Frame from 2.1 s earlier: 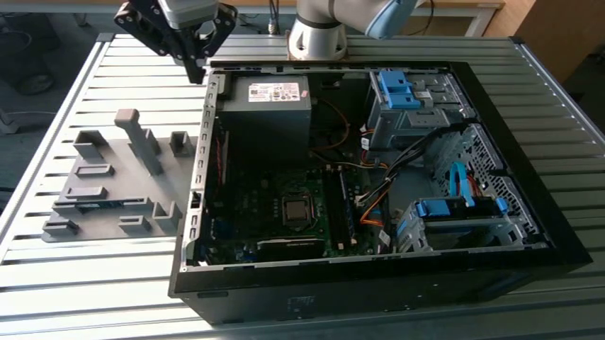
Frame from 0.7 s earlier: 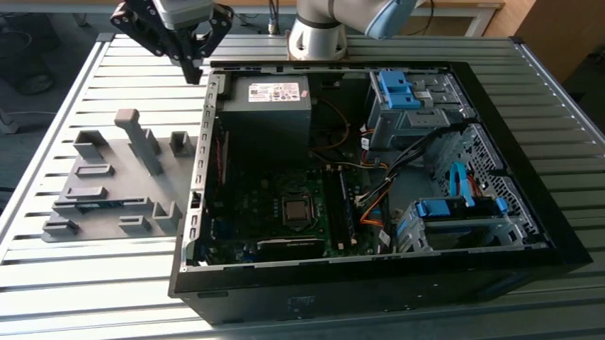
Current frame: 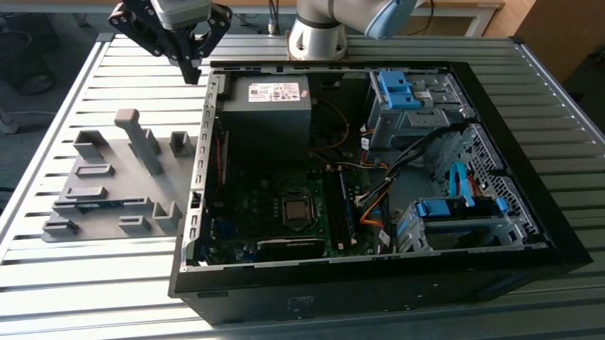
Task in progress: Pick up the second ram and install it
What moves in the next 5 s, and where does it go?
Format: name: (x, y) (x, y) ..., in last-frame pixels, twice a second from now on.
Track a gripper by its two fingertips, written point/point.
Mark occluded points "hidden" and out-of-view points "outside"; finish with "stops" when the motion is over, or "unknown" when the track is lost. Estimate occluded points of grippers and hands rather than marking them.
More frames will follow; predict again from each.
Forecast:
gripper: (198, 94)/(197, 94) (197, 94)/(197, 94) (196, 94)/(196, 94) (194, 94)/(194, 94) (193, 94)/(192, 94) (191, 94)/(191, 94) (190, 94)/(190, 94) stops

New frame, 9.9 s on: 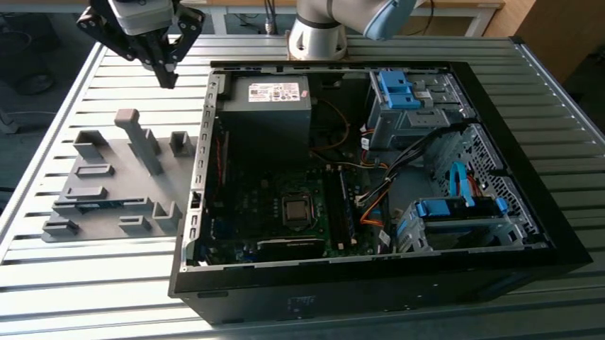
gripper: (175, 98)/(175, 98) (174, 98)/(173, 98) (173, 98)/(172, 98) (171, 99)/(171, 98) (170, 99)/(169, 99) (168, 99)/(168, 99) (167, 99)/(167, 99) (165, 99)/(165, 99) (163, 99)/(163, 99) (160, 99)/(159, 99) (154, 99)/(153, 99)

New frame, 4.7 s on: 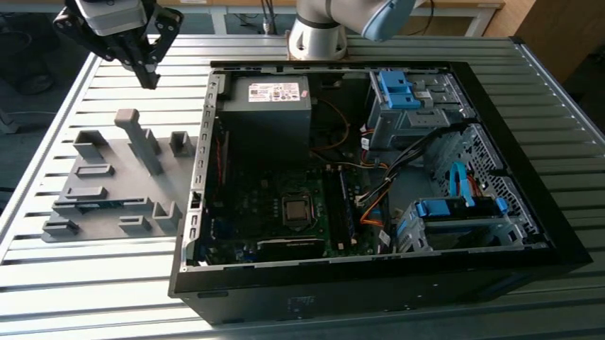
gripper: (158, 99)/(157, 99) (152, 99)/(151, 99) (148, 99)/(147, 99) (145, 99)/(145, 99) (143, 99)/(143, 99) (141, 99)/(140, 99) (139, 99)/(138, 99) (136, 99)/(136, 99) (134, 99)/(134, 99) (131, 99)/(130, 99) (128, 99)/(128, 99)

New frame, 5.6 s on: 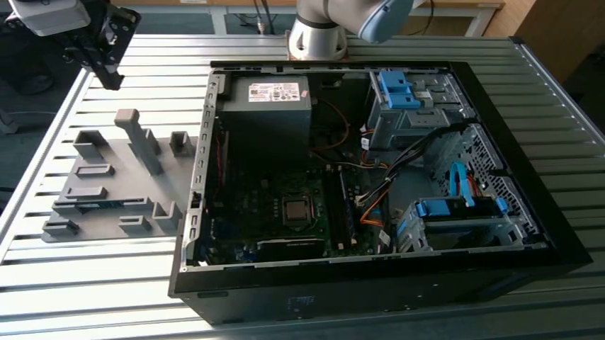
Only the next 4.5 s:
gripper: (124, 99)/(123, 99) (119, 99)/(119, 99) (115, 99)/(115, 99) (112, 99)/(111, 99) (108, 99)/(108, 99) (103, 100)/(103, 99) (100, 100)/(100, 100) (98, 100)/(97, 100) stops

